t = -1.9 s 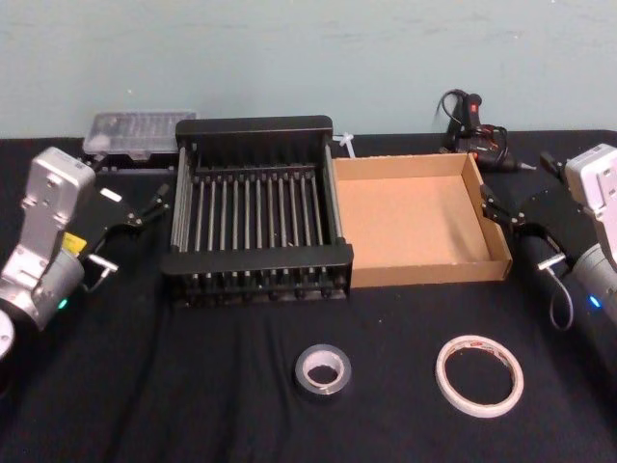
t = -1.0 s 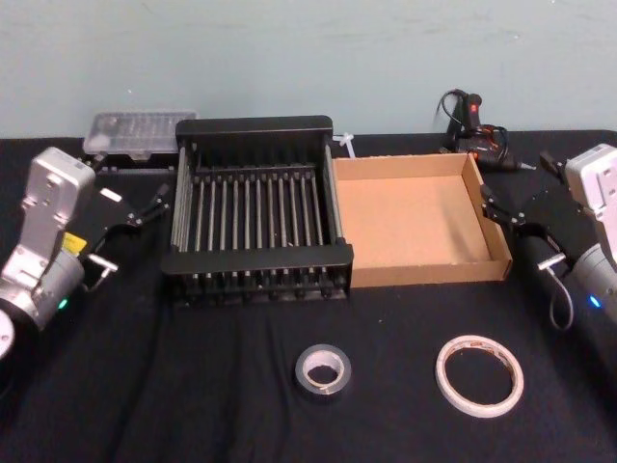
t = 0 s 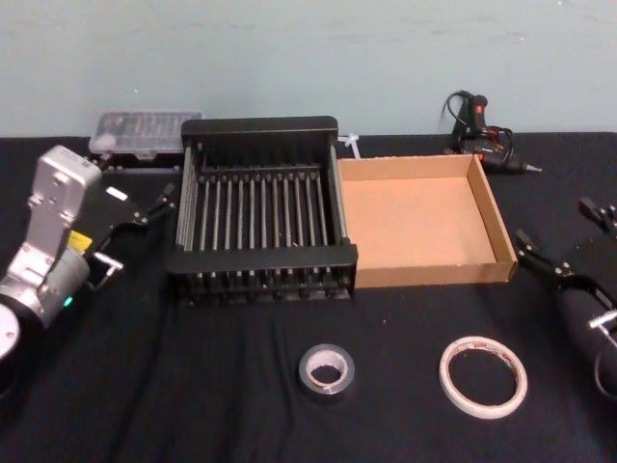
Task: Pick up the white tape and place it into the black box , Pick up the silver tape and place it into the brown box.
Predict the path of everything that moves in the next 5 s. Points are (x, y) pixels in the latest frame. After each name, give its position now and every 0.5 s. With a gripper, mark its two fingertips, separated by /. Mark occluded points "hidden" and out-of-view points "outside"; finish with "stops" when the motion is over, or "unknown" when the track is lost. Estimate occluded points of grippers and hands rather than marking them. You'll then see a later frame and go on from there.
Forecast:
white tape roll: (480, 376) (480, 376) (480, 376) (480, 376) (480, 376) (480, 376) (480, 376) (482, 374) (483, 368) (483, 365) (485, 349)
robot's right gripper: (518, 231)/(579, 203) (531, 277)/(591, 250) (508, 325)/(564, 297) (493, 348)/(545, 318) (482, 355)/(533, 326) (481, 353)/(531, 325) (483, 353)/(531, 325) (494, 346)/(520, 331) (507, 342)/(513, 338) (507, 341)/(513, 338) (509, 331)/(515, 328)

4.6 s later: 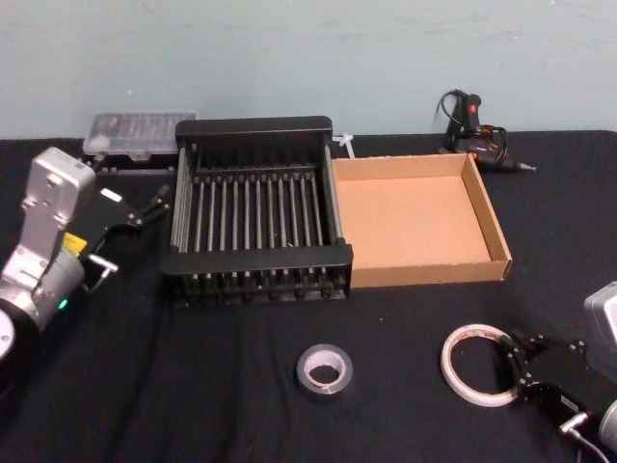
white tape roll: (483, 365) (485, 346) (487, 327) (490, 308) (467, 271) (425, 246) (382, 221) (357, 199) (334, 185) (308, 172) (292, 174)
robot's right gripper: (508, 340)/(514, 337) (511, 328)/(517, 325) (517, 309)/(523, 306) (519, 284)/(526, 281) (492, 246)/(499, 243) (445, 219)/(451, 216) (406, 196)/(412, 193) (383, 175)/(389, 173) (358, 162)/(364, 159) (331, 149)/(337, 146) (312, 153)/(318, 150)

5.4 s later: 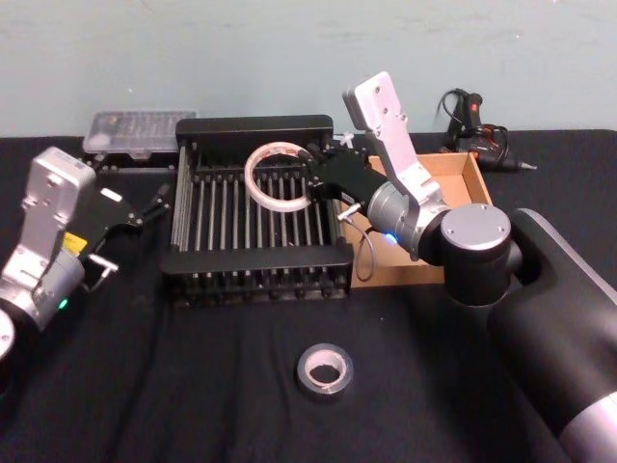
white tape roll: (280, 176) (285, 210) (286, 219) stops
robot's right gripper: (308, 154)/(313, 151) (303, 155)/(317, 147) (291, 161)/(328, 141) (286, 164)/(333, 138) (280, 167)/(327, 140) (282, 181)/(330, 153) (295, 206)/(344, 174) (307, 235)/(356, 197) (319, 272)/(364, 227) (324, 318)/(365, 268) (323, 332)/(364, 285)

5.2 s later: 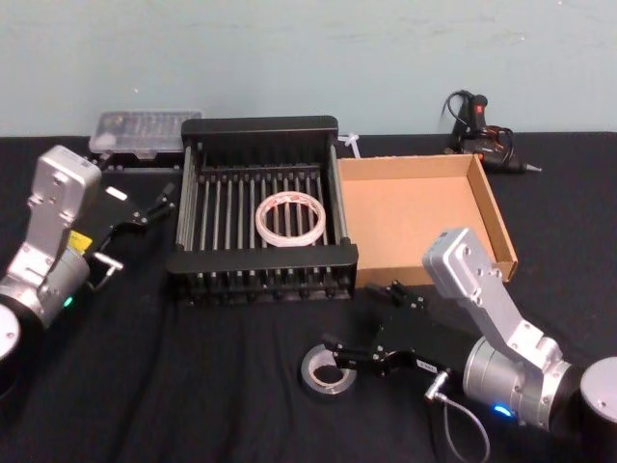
silver tape roll: (325, 373) (325, 373) (325, 373) (325, 373) (325, 373) (325, 373) (325, 372) (329, 364) (331, 358) (328, 340) (325, 321)
robot's right gripper: (324, 336)/(365, 291) (326, 342)/(367, 299) (321, 353)/(361, 310) (318, 355)/(358, 313) (319, 360)/(358, 318) (321, 358)/(360, 317) (324, 353)/(355, 321) (335, 343)/(347, 330) (339, 340)/(346, 333) (331, 331)/(338, 324) (330, 305)/(337, 298)

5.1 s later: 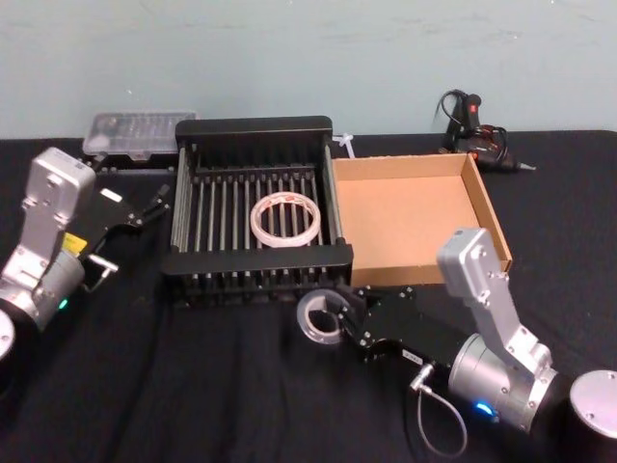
silver tape roll: (324, 317) (331, 287) (346, 257) (373, 216) (395, 199) (409, 192) (415, 194) (411, 196) (407, 206) (404, 216) (403, 218)
robot's right gripper: (333, 298)/(340, 292) (342, 268)/(350, 262) (358, 237)/(366, 232) (388, 199)/(396, 195) (411, 183)/(419, 181) (424, 176)/(432, 174) (429, 179)/(437, 177) (423, 181)/(431, 179) (423, 179)/(431, 177) (411, 180)/(439, 173) (401, 183)/(451, 171)

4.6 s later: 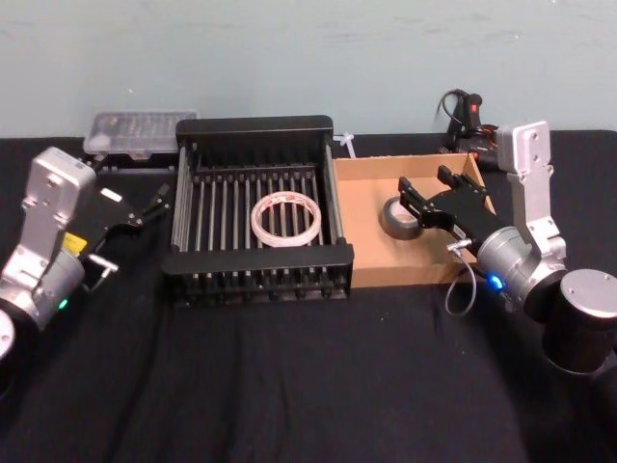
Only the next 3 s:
robot's right gripper: (408, 181)/(442, 173) (401, 183)/(451, 171) (396, 187)/(448, 171) (397, 189)/(453, 171) (401, 192)/(459, 173) (403, 196)/(461, 178) (403, 196)/(461, 178)

